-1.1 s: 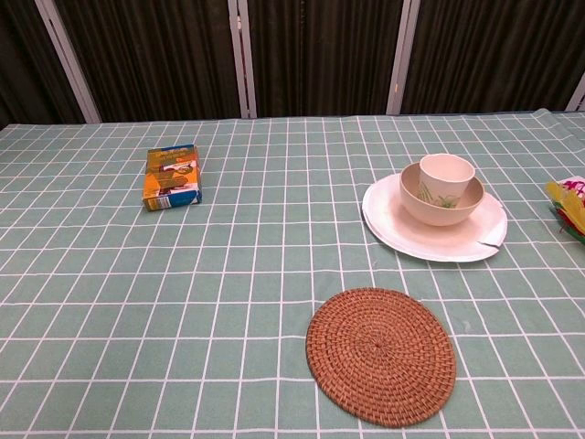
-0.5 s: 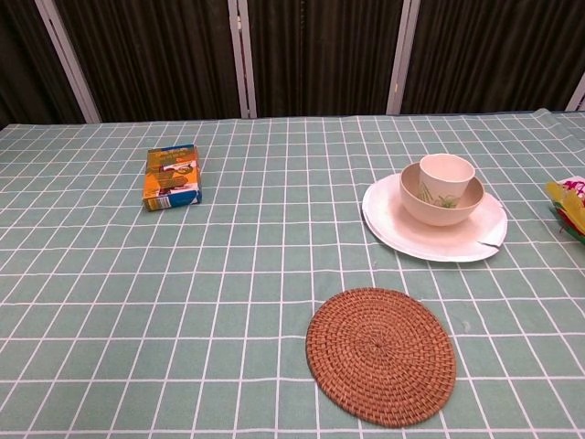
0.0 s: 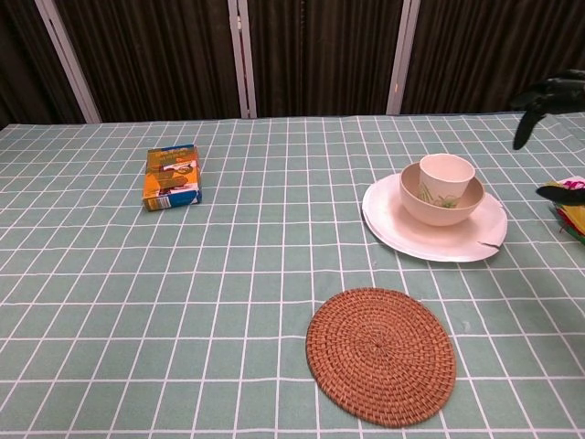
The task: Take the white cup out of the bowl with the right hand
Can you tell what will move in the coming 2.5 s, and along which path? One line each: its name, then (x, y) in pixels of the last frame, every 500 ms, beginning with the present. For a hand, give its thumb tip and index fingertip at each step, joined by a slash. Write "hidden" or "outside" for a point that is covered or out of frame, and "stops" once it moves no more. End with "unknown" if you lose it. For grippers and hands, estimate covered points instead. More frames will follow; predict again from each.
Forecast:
white cup with green leaf pattern: (444, 185) (444, 185) (444, 185) (443, 185) (443, 149) (525, 168)
right robot hand: (537, 191)/(516, 148) (463, 202)/(455, 177) (452, 192)/(448, 171) (455, 189)/(454, 181) (459, 152)/(458, 143) (559, 176)/(555, 164)

